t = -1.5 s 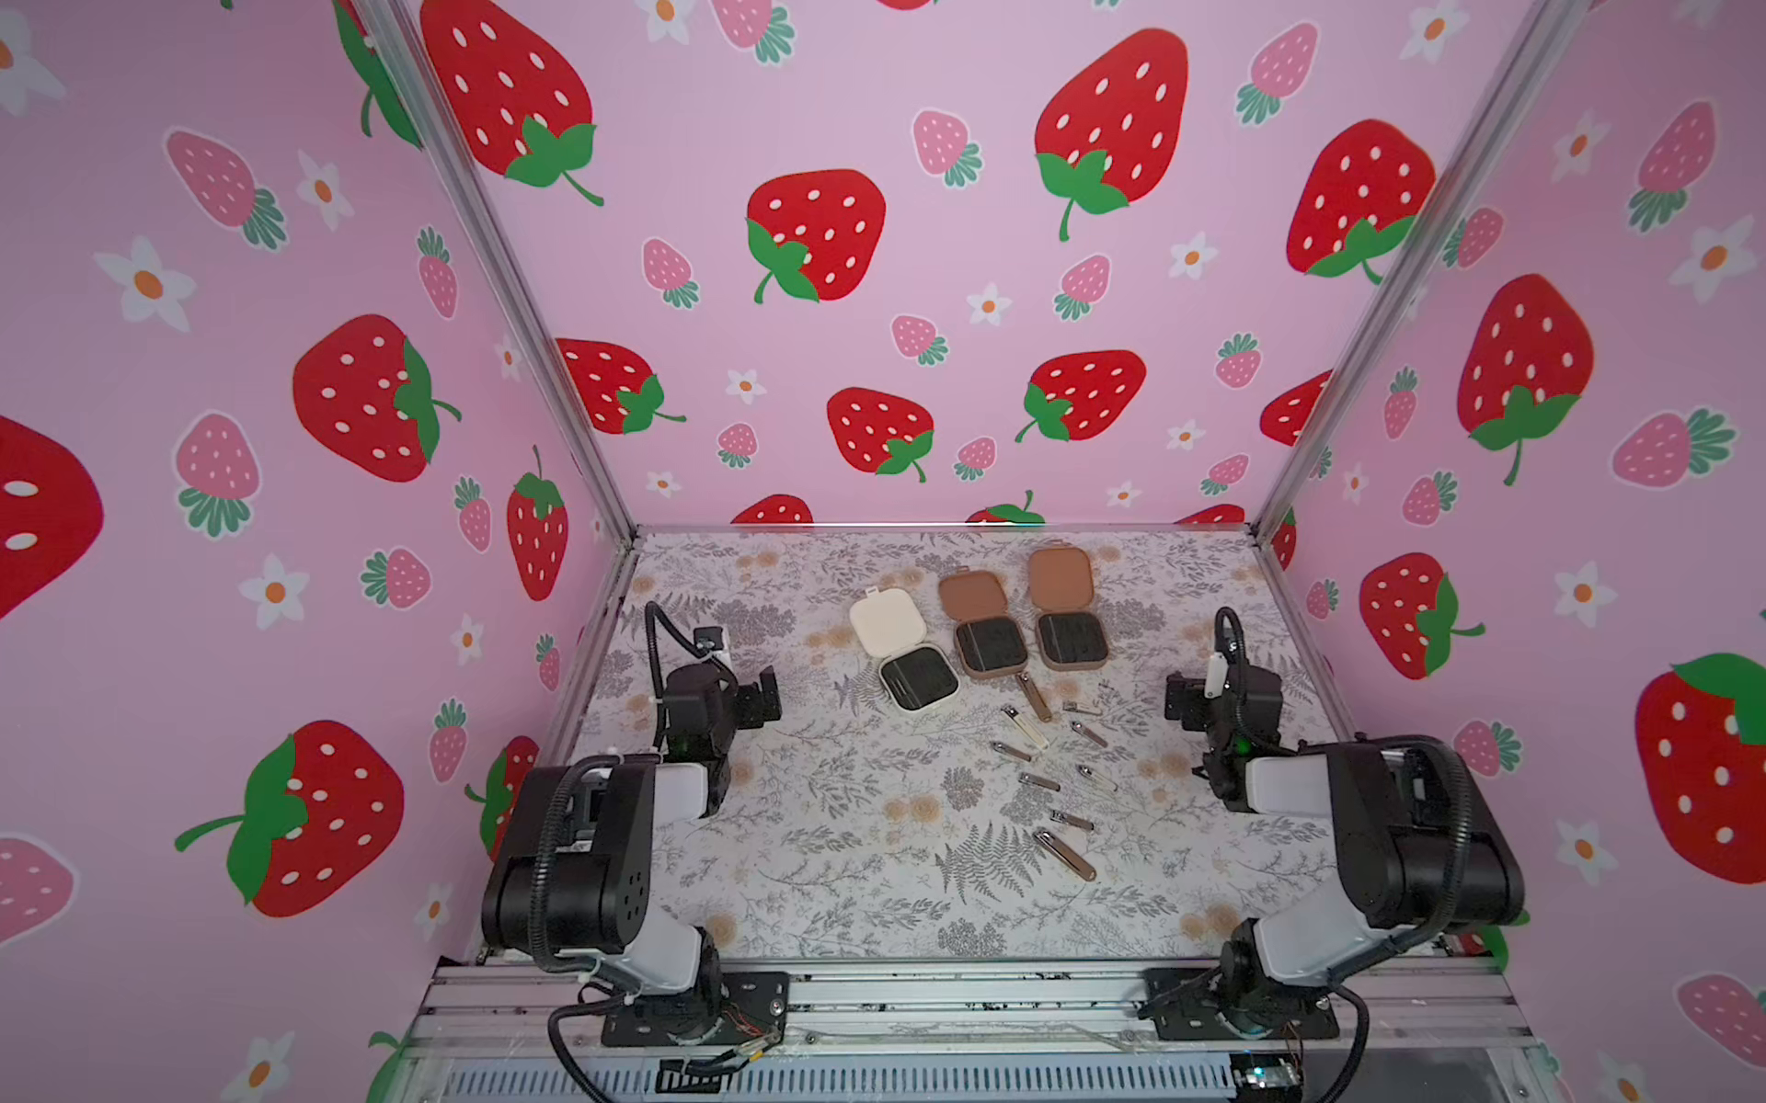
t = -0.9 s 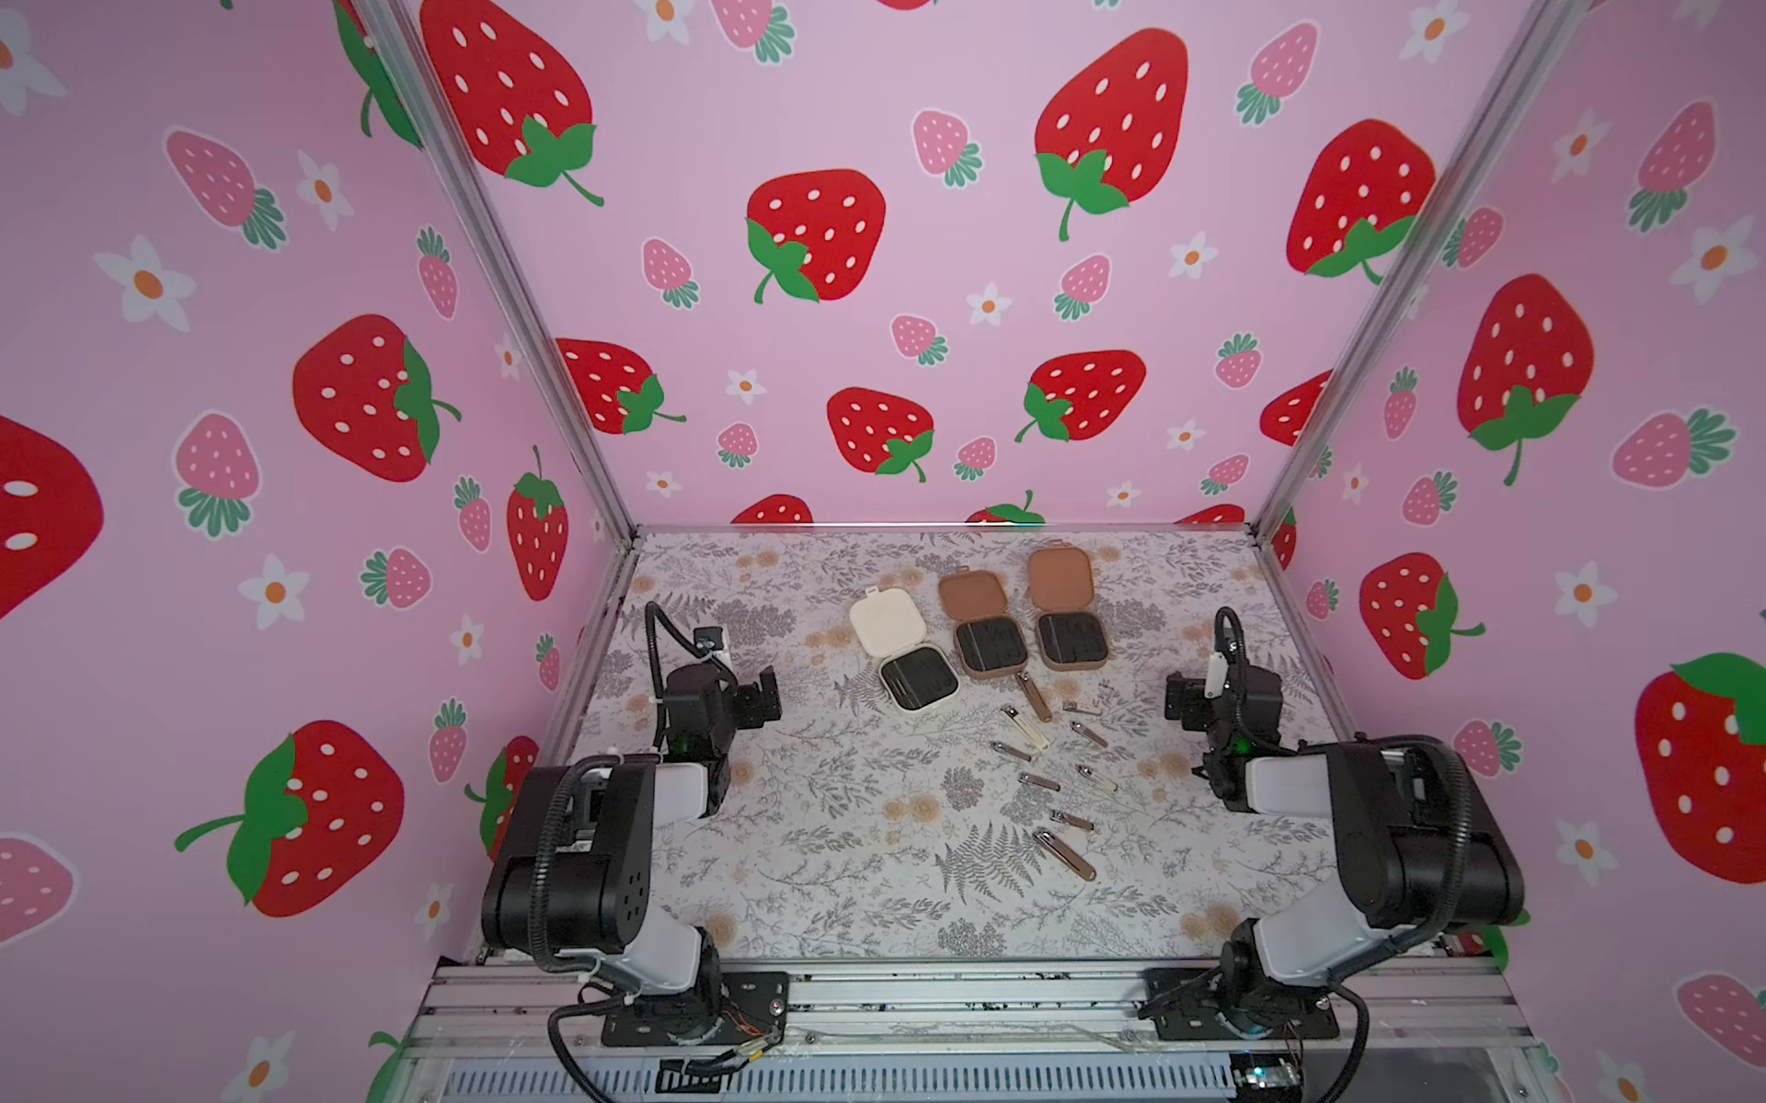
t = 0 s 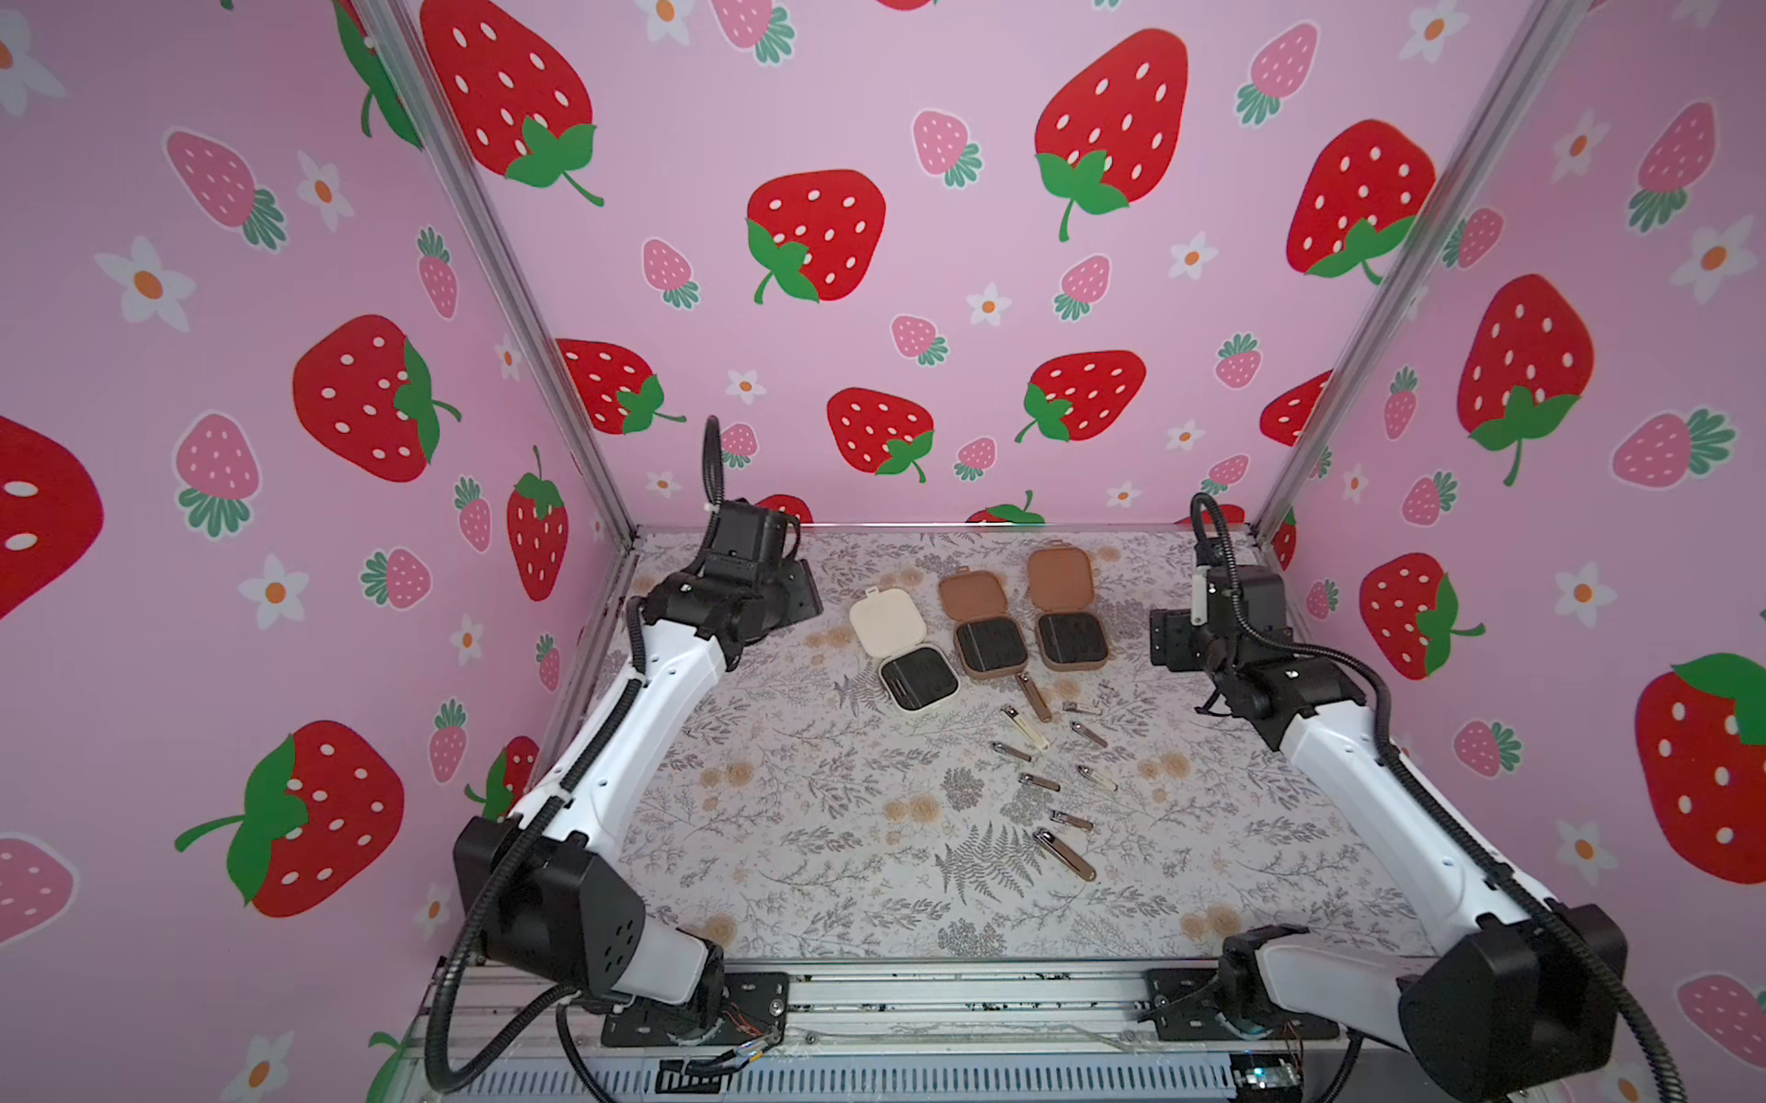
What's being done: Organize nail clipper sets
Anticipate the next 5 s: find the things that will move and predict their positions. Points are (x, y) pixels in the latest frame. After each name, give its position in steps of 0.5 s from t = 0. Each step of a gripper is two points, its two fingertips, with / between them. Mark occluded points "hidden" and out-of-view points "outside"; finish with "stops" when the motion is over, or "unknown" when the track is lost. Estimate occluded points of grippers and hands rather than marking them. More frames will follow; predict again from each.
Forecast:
cream manicure case: (902, 651) (902, 651) (902, 651) (902, 651) (893, 681) (886, 725) (882, 741) stops
robot's left gripper: (760, 601)/(804, 585) (867, 677)/(890, 667) (880, 687)/(902, 677) (890, 686)/(897, 683) (876, 710)/(880, 708) (875, 774)/(879, 772) (856, 790)/(881, 780) (863, 760)/(891, 750) (865, 747)/(892, 738) (866, 735)/(883, 729) (804, 737)/(832, 725)
robot's right gripper: (1160, 620)/(1228, 617) (1117, 677)/(1179, 669) (1108, 694)/(1162, 687) (1107, 696)/(1152, 690) (1102, 701)/(1146, 695) (1077, 726)/(1118, 717) (1040, 737)/(1075, 722) (1016, 726)/(1043, 712) (1015, 736)/(1035, 725) (1019, 733)/(1029, 728) (998, 701)/(1007, 695)

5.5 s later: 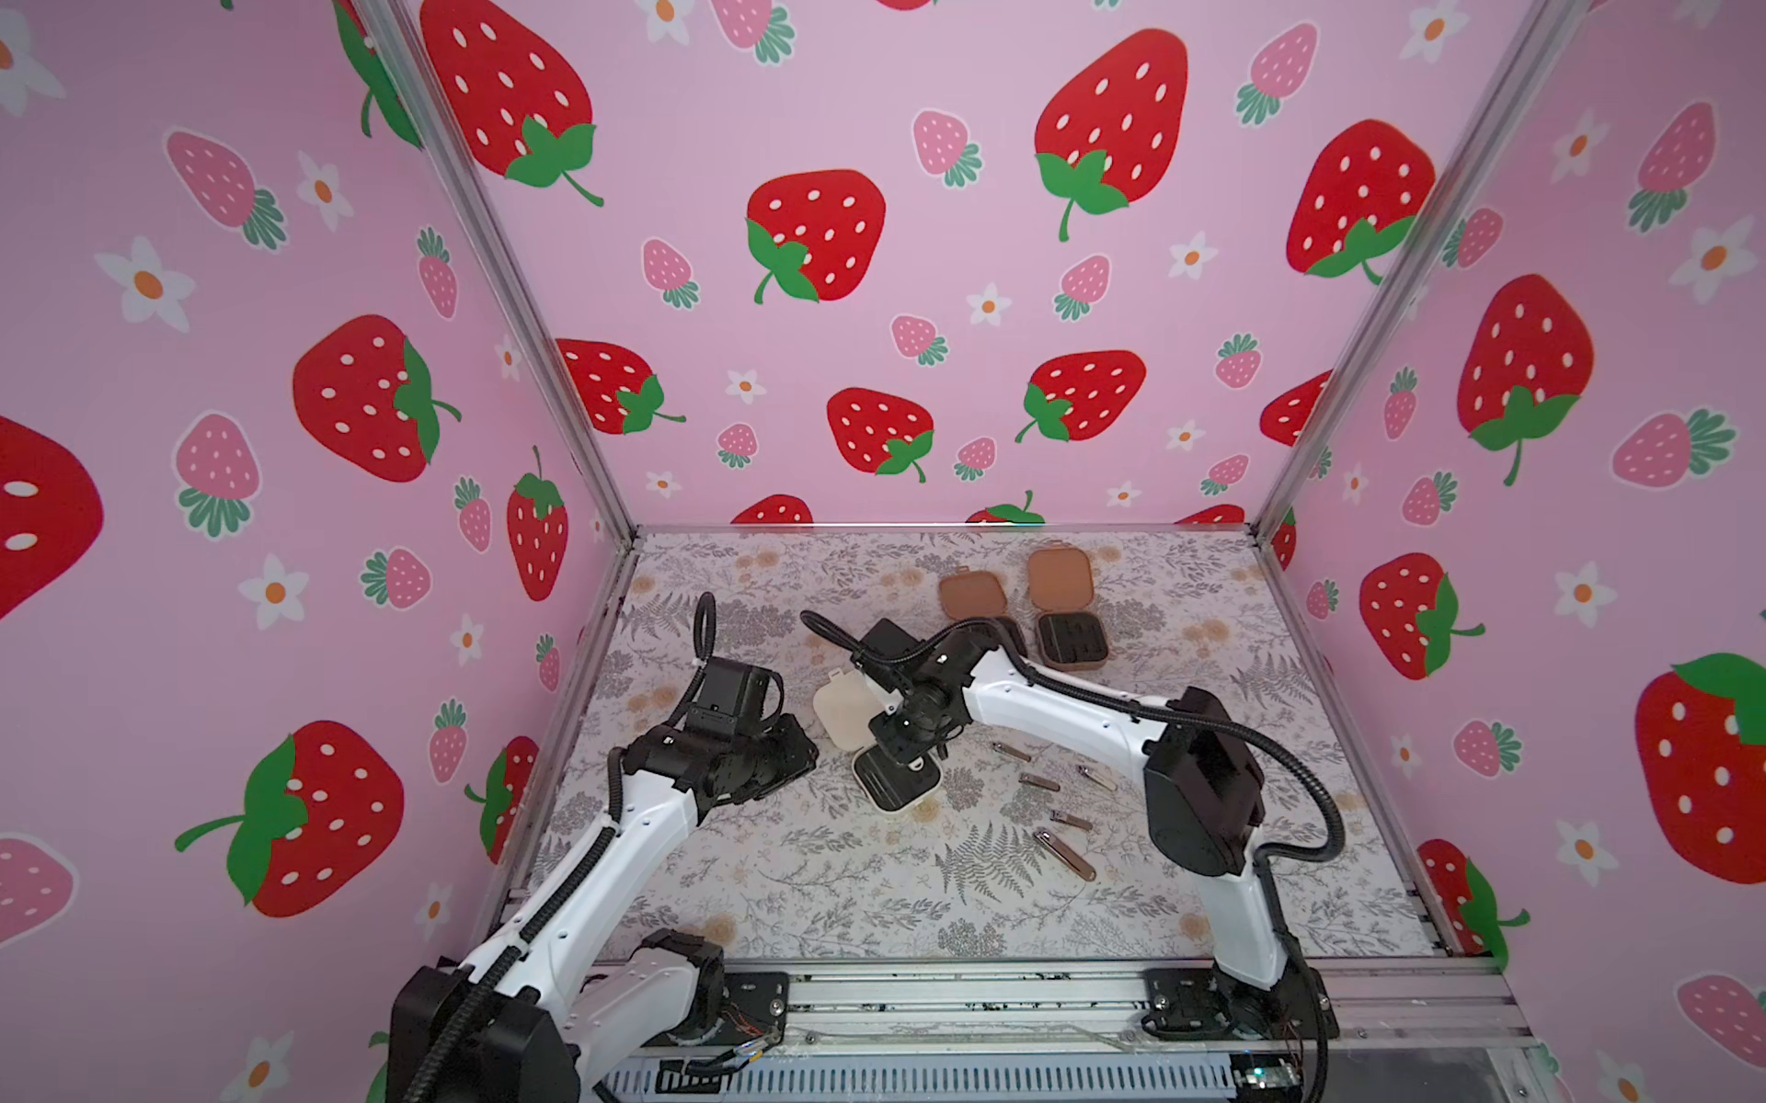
robot's left gripper: (794, 759)/(817, 746) (793, 756)/(816, 743) (789, 754)/(812, 741) (789, 754)/(811, 741) (795, 781)/(815, 768) (805, 796)/(823, 783) (808, 797)/(825, 785) (830, 782)/(831, 782) (864, 751)/(864, 751) (842, 753)/(842, 753) (814, 757)/(814, 757)
robot's right gripper: (898, 743)/(908, 736) (891, 764)/(901, 758) (889, 774)/(899, 768) (890, 778)/(901, 773) (889, 770)/(899, 765) (890, 771)/(902, 766) (892, 770)/(912, 760) (891, 761)/(910, 751) (914, 772)/(931, 763) (906, 775)/(920, 766) (910, 783)/(921, 775)

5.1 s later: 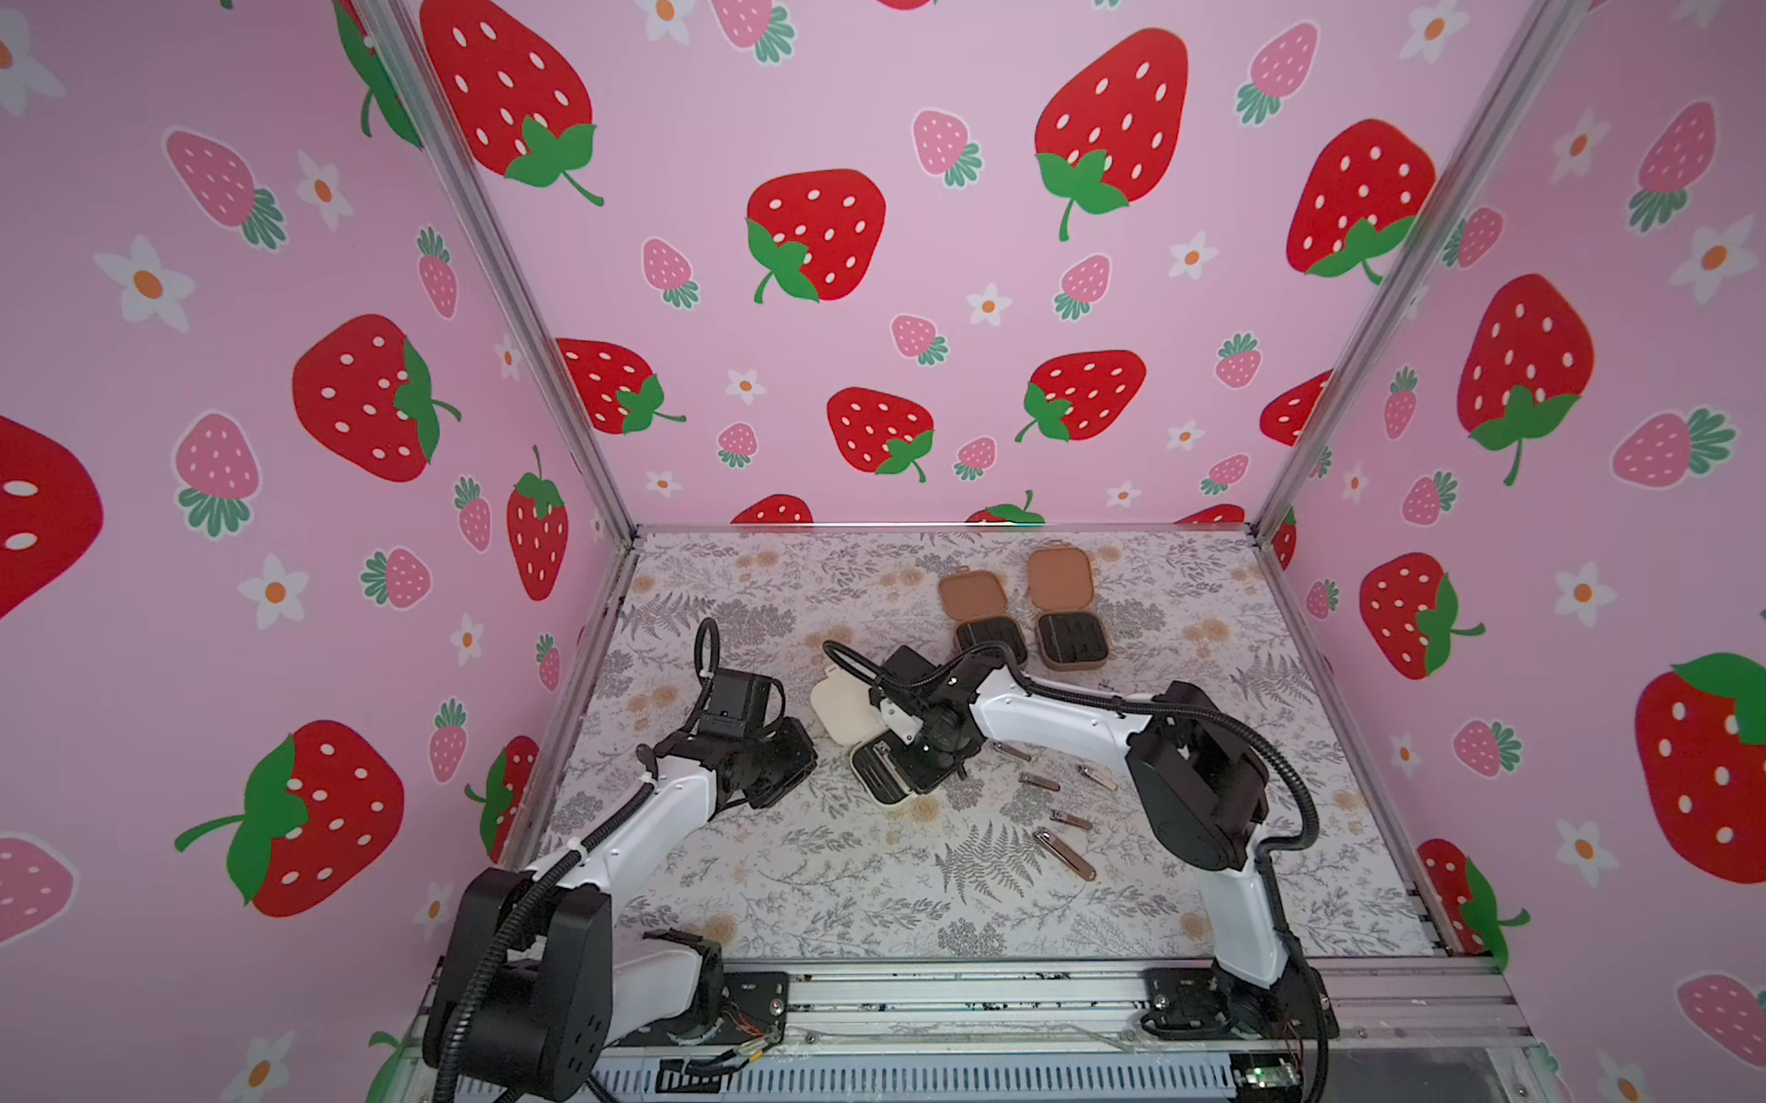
robot's left gripper: (815, 757)/(815, 757) (820, 762)/(820, 762) (825, 764)/(825, 764) (842, 767)/(842, 767) (864, 752)/(864, 752) stops
robot's right gripper: (910, 783)/(921, 775) (908, 785)/(919, 777) (907, 784)/(917, 777) (908, 781)/(918, 773) (914, 736)/(928, 728) (954, 755)/(968, 748) (970, 743)/(986, 737) (1073, 725)/(1094, 719) (1085, 749)/(1108, 740) (1083, 784)/(1111, 773) (1089, 783)/(1115, 773)

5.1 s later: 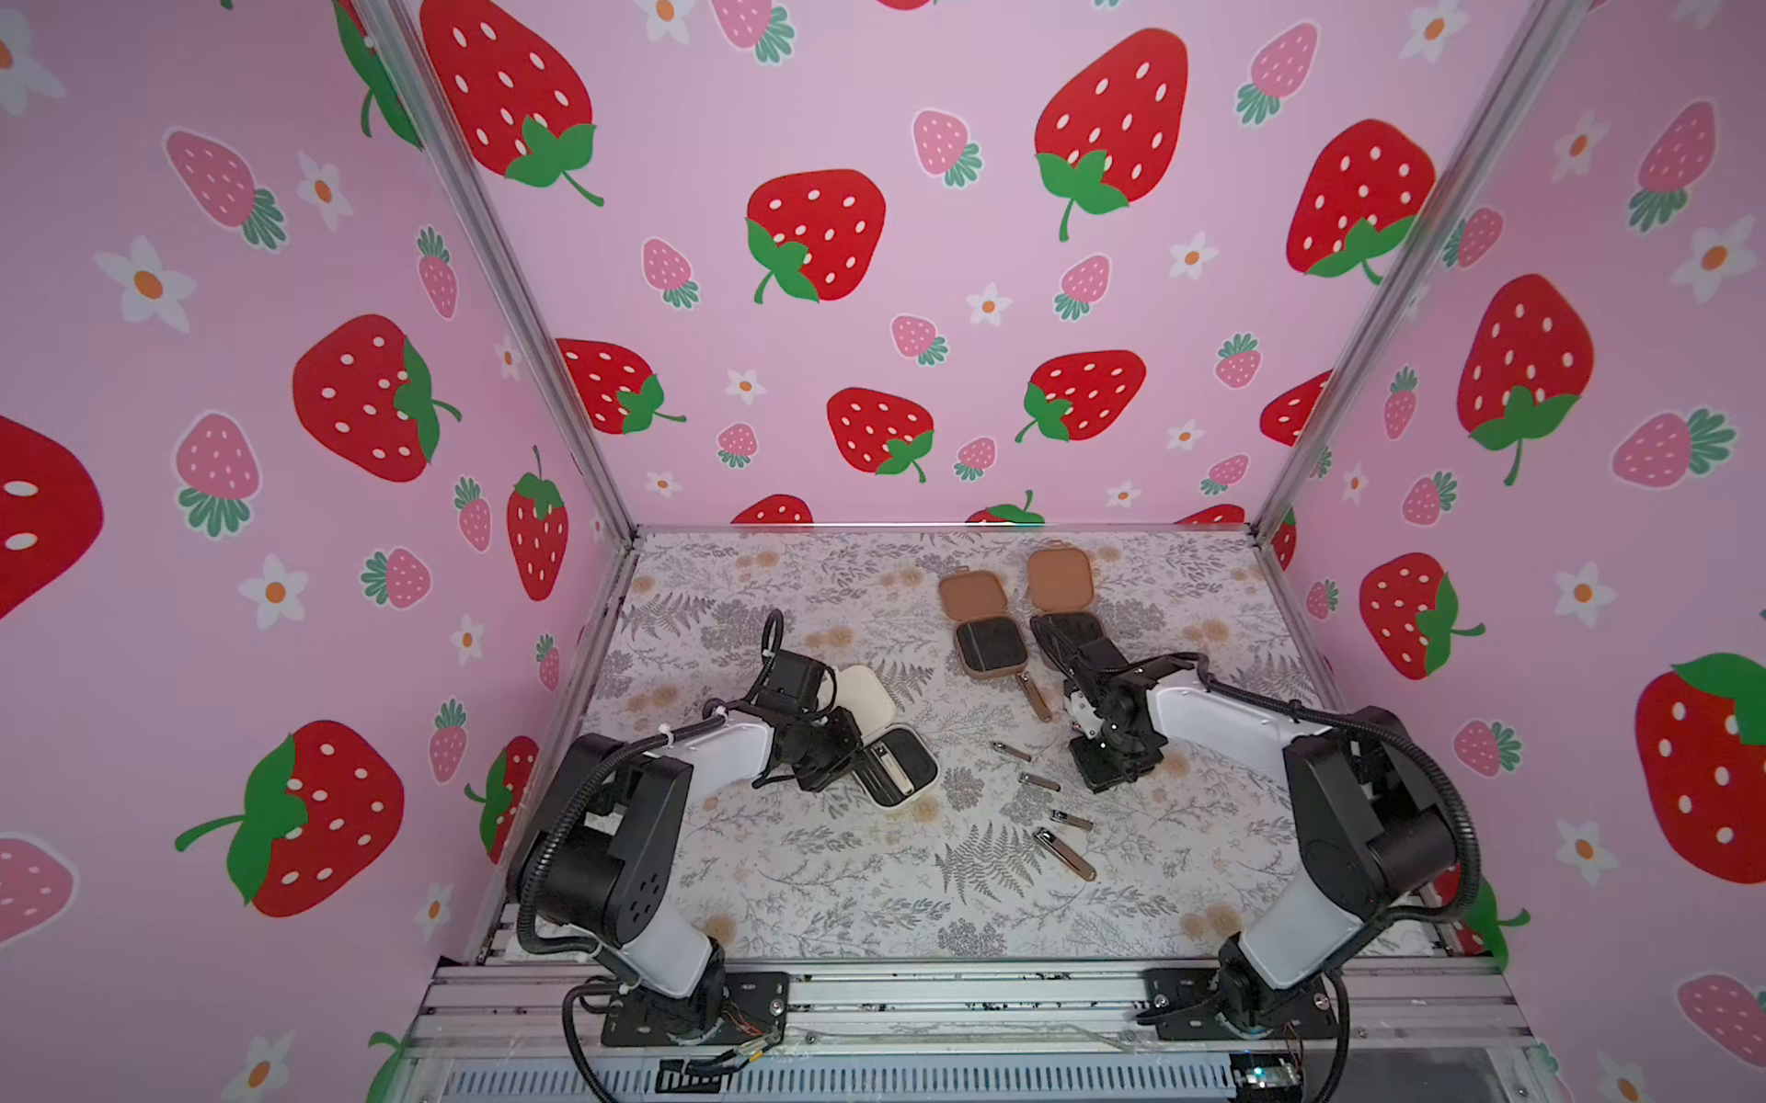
robot's right gripper: (1089, 783)/(1115, 773) (1083, 779)/(1101, 774) (1091, 785)/(1102, 782) (1086, 780)/(1094, 778) (979, 733)/(985, 729) (913, 761)/(919, 757) (901, 771)/(907, 767) (903, 768)/(908, 764) (904, 763)/(910, 759) stops

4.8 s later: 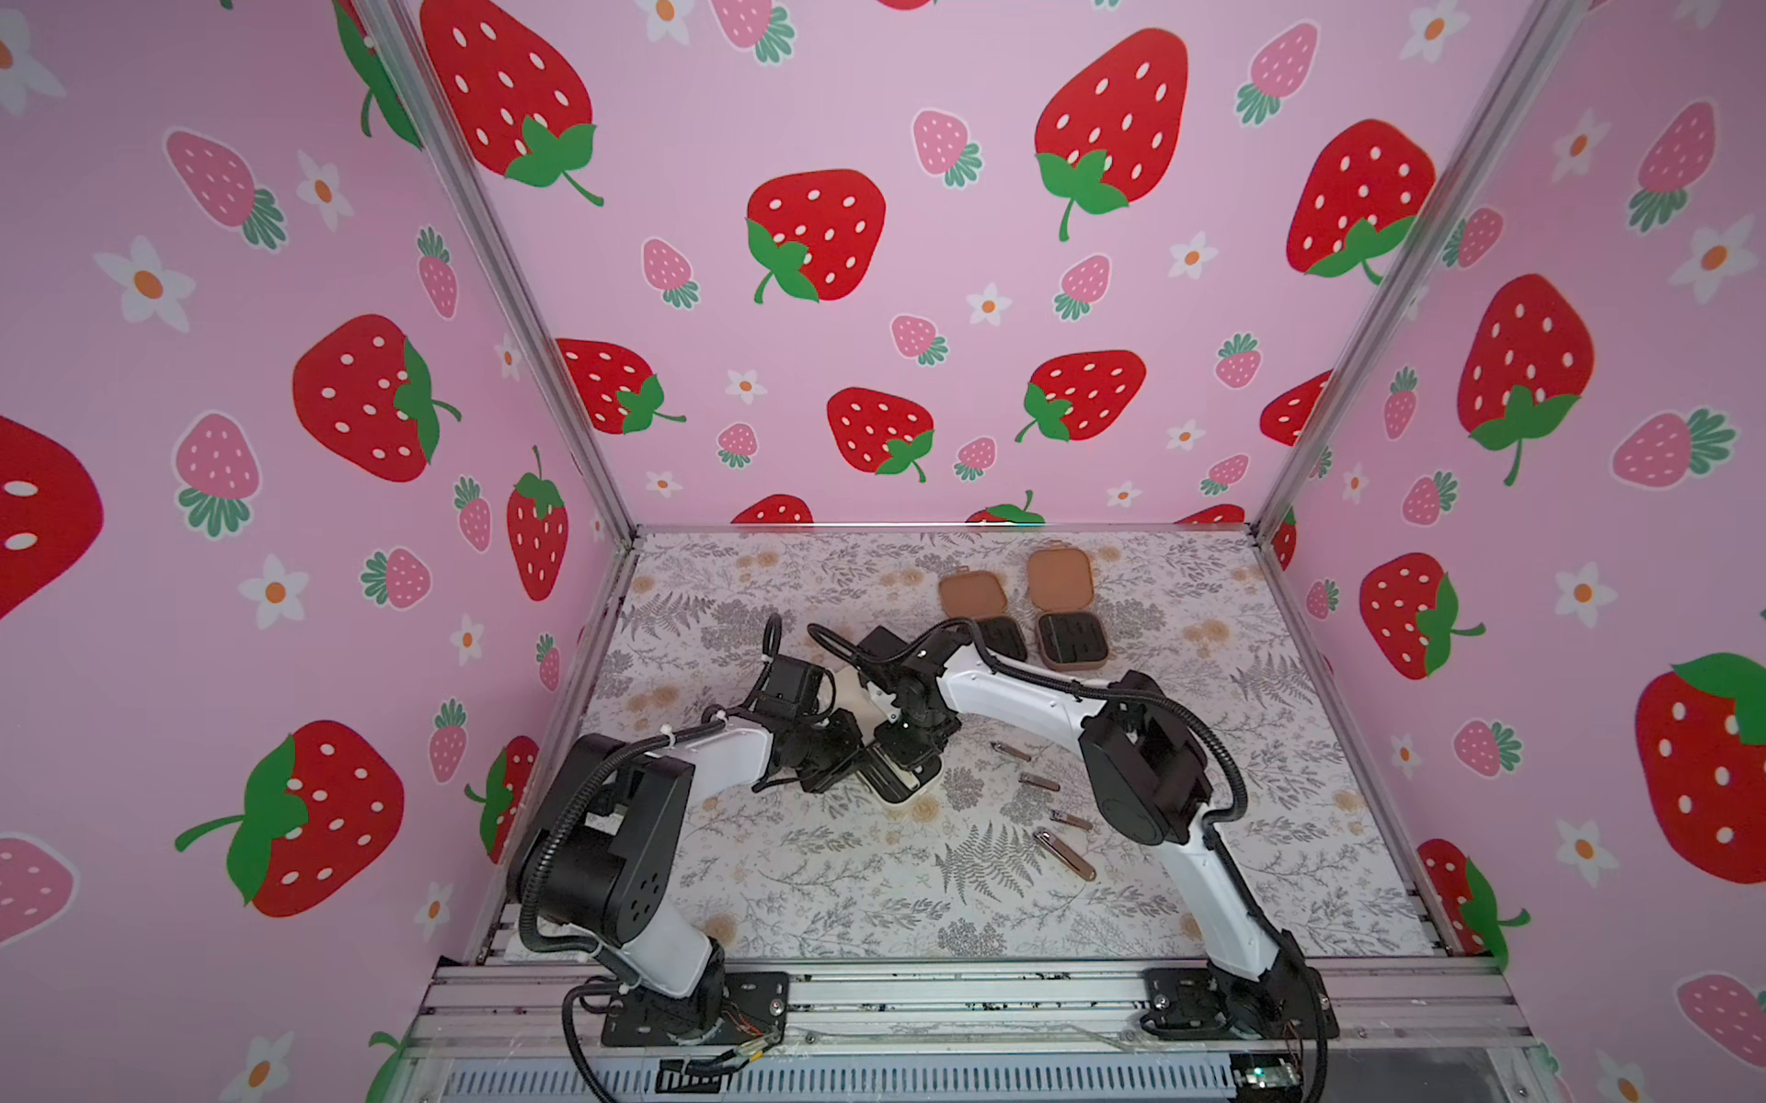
robot's right gripper: (909, 759)/(917, 753) (908, 758)/(919, 750) (909, 752)/(924, 742) (901, 752)/(912, 745) (908, 756)/(913, 753) (910, 757)/(913, 754) (911, 757)/(914, 756) (917, 753)/(924, 748) (979, 683)/(994, 675) (1079, 702)/(1099, 687) (1081, 706)/(1104, 687)

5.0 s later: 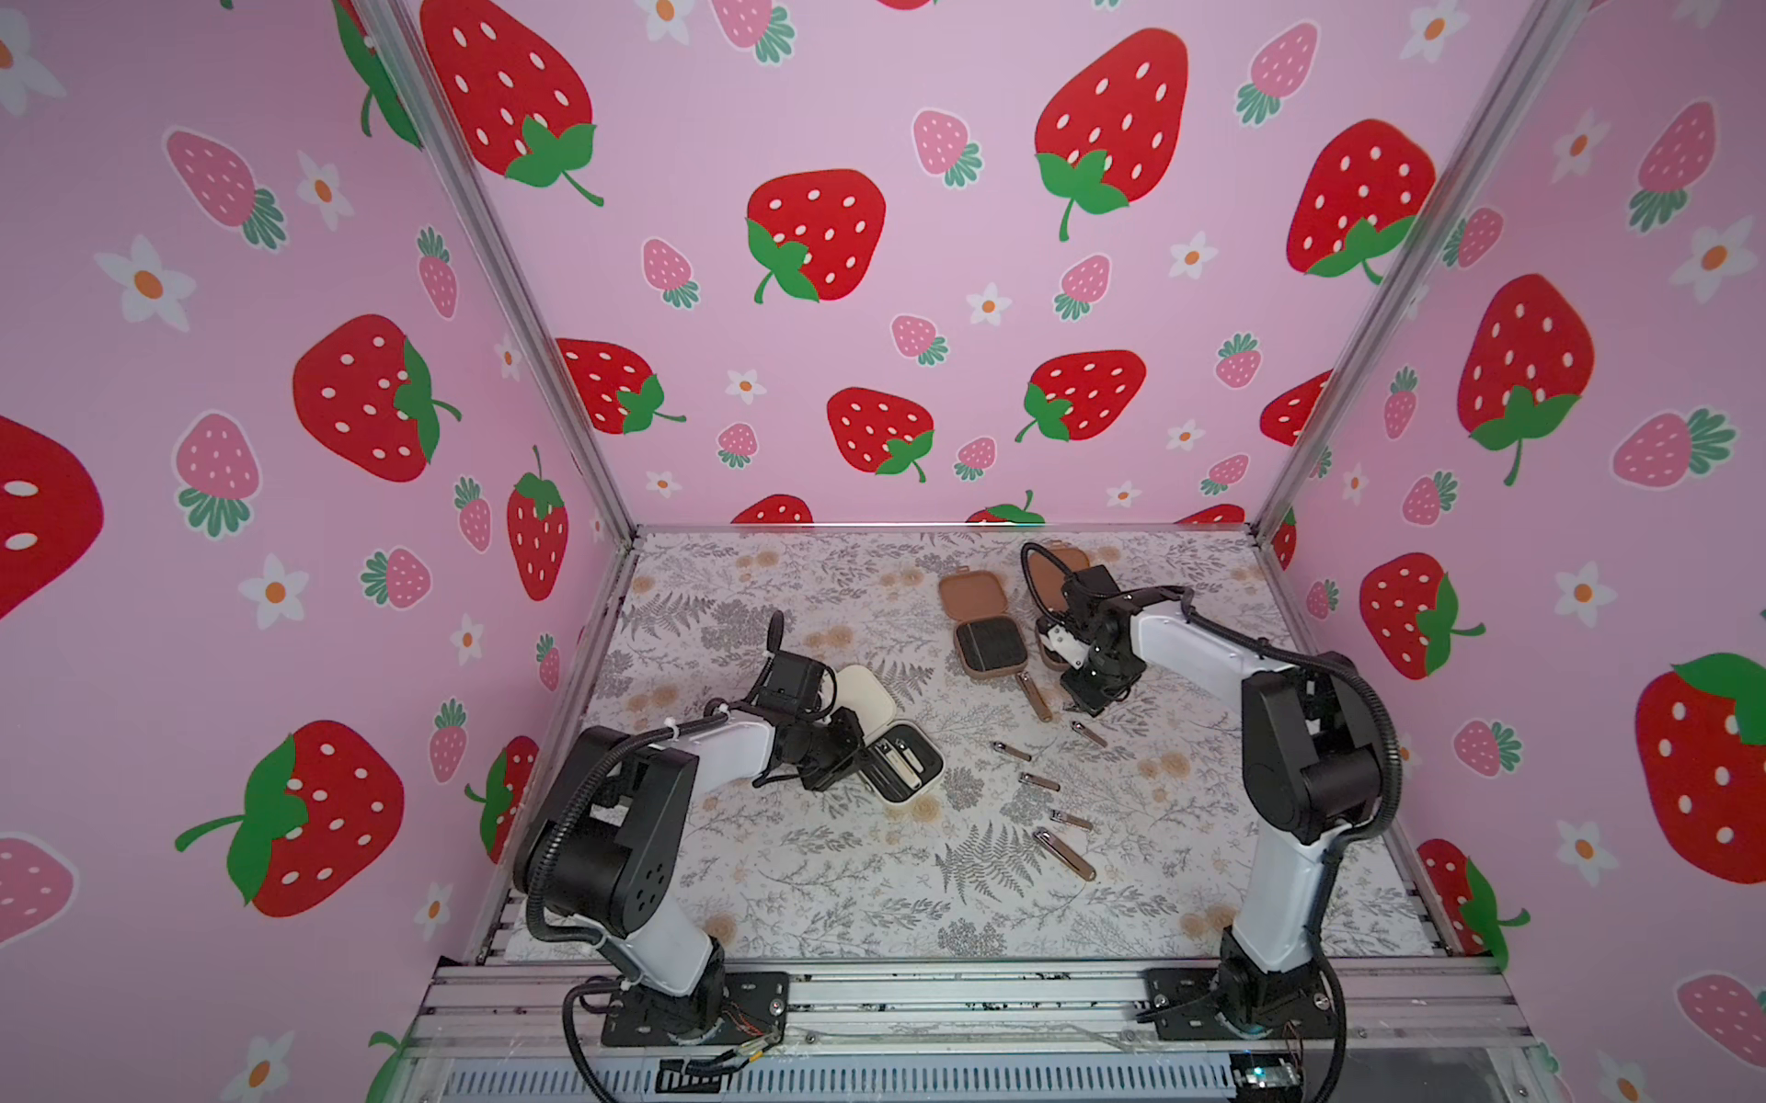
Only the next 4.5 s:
robot's right gripper: (1081, 706)/(1104, 687) (1079, 715)/(1101, 696) (1079, 713)/(1092, 703) (1081, 709)/(1085, 706) (1035, 690)/(1040, 687) (930, 715)/(935, 711) (918, 741)/(923, 737) stops

